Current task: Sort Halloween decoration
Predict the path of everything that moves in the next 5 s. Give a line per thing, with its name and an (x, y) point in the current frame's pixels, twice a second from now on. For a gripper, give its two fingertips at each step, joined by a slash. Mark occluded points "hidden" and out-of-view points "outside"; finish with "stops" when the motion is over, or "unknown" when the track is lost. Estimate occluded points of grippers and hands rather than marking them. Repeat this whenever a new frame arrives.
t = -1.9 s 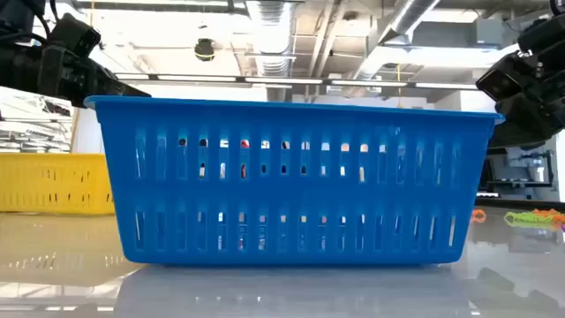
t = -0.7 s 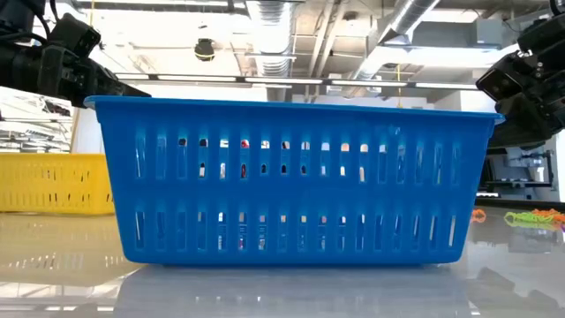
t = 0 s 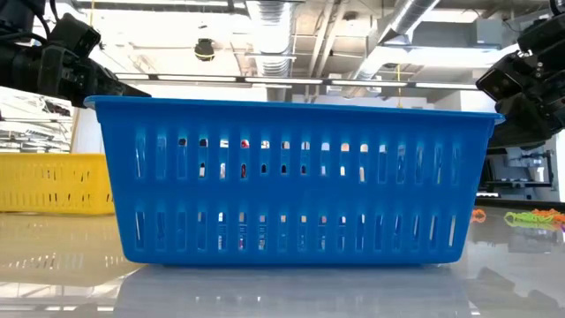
robot's left gripper: (149, 98)/(149, 98) (152, 74)/(152, 74) (163, 58)/(163, 58) (182, 109)/(183, 108) (200, 160)/(206, 160) (199, 194)/(206, 195) (200, 203)/(203, 204) (222, 178)/(222, 178) (280, 144)/(280, 144) (295, 154)/(297, 153) (266, 147)/(272, 145)
robot's right gripper: (466, 166)/(454, 171) (440, 122)/(431, 129) (415, 65)/(412, 74) (361, 84)/(361, 89) (338, 104)/(337, 106) (338, 105)/(338, 107) (338, 104)/(338, 106) (338, 104)/(338, 106) (337, 102)/(337, 104) (336, 98)/(336, 101) (334, 82)/(333, 85)

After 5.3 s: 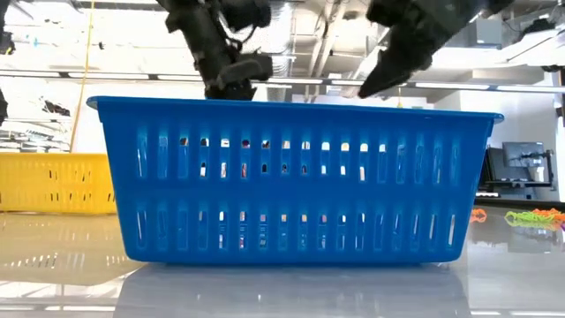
purple toy spider: hidden hidden hidden hidden hidden (265, 86) (246, 132) (222, 190) (203, 236) stops
robot's left gripper: (252, 142)/(256, 141) (262, 169)/(261, 172) (270, 197)/(268, 202) (268, 201)/(267, 203) (274, 187)/(274, 187) (255, 115)/(255, 115) outside (273, 104)/(271, 102) (223, 114)/(209, 99) (73, 112)/(57, 107) (23, 162)/(8, 164)
robot's right gripper: (361, 96)/(359, 101) (352, 27)/(346, 42) (342, 44)/(339, 55) (342, 45)/(338, 56) (342, 45)/(339, 56) (348, 50)/(344, 61) (350, 18)/(344, 34) outside outside (365, 7)/(355, 34) outside

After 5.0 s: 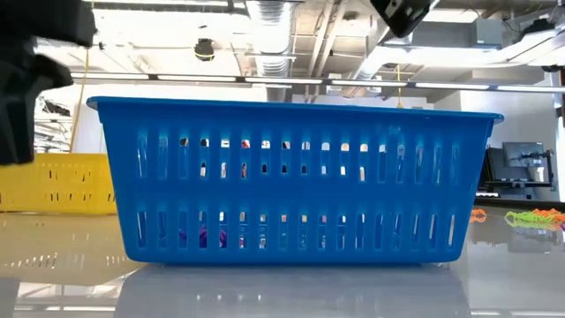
robot's left gripper: (23, 162)/(8, 164) outside outside outside (68, 150)/(68, 150) (124, 73)/(124, 73) (121, 110)/(121, 110) (120, 116)/(119, 114) (162, 37)/(153, 22) (304, 67)/(302, 60) (309, 163)/(312, 161)
robot's right gripper: outside outside outside outside outside outside outside outside outside (509, 40)/(481, 74) (491, 53)/(465, 81)

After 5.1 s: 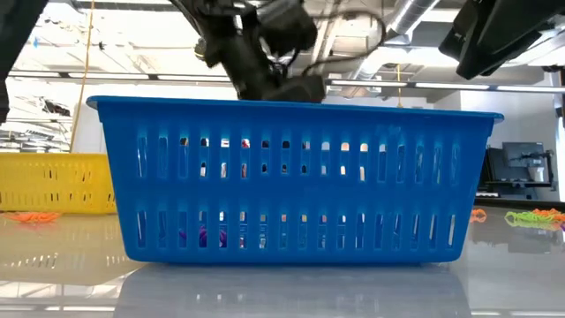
robot's left gripper: (307, 177)/(310, 175) (305, 215)/(308, 216) (303, 207)/(303, 207) (292, 114)/(292, 114) (174, 105)/(174, 105) (115, 157)/(115, 157) (117, 156)/(114, 151) (140, 92)/(133, 80) (186, 45)/(175, 29) (269, 82)/(264, 77) (280, 181)/(283, 179)
robot's right gripper: (490, 53)/(464, 81) (481, 57)/(457, 83) (466, 62)/(445, 86) (468, 61)/(447, 85) (446, 52)/(429, 76) (406, 49)/(397, 72) (401, 42)/(392, 66) (401, 41)/(392, 65) (393, 37)/(385, 61) (397, 35)/(388, 59) (411, 28)/(398, 54)

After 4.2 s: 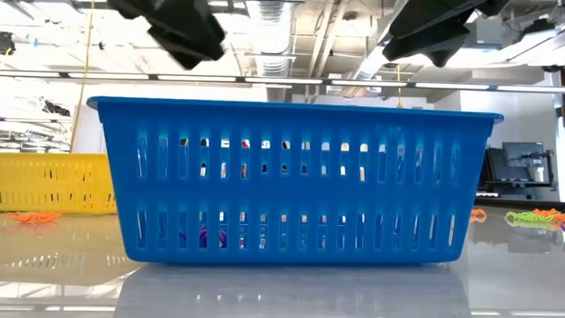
green decoration: hidden hidden hidden hidden hidden (304, 170) (305, 152) hidden hidden hidden hidden
robot's left gripper: (219, 47)/(208, 34) (278, 140)/(278, 137) (281, 198)/(284, 196) (275, 208)/(276, 208) (273, 205)/(273, 205) (302, 167)/(302, 167) (308, 137)/(308, 137) (298, 140)/(302, 138) (215, 110)/(215, 107) (191, 163)/(191, 163) (199, 196)/(197, 198)
robot's right gripper: (393, 37)/(385, 61) (400, 32)/(390, 57) (413, 33)/(400, 58) (414, 35)/(400, 59) (413, 35)/(399, 59) (414, 34)/(400, 59) (417, 35)/(402, 59) (417, 35)/(402, 59) (417, 35)/(403, 59) (410, 31)/(398, 56) (402, 39)/(392, 62)

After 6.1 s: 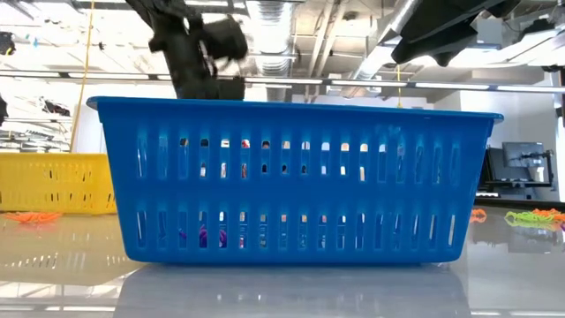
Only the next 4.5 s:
purple toy spider: hidden (250, 9) (294, 37) (350, 196) (360, 233) stops
robot's left gripper: (217, 158)/(217, 158) (259, 23)/(259, 23) (316, 26)/(316, 26) (318, 55)/(315, 46) (260, 2)/outside outside outside outside stops
robot's right gripper: (405, 41)/(394, 64) (404, 39)/(393, 62) (395, 23)/(386, 50) (402, 24)/(391, 51) (499, 47)/(478, 82) outside (533, 185)/(541, 184) (467, 211)/(478, 210) (474, 211)/(486, 211) (482, 235)/(495, 234)

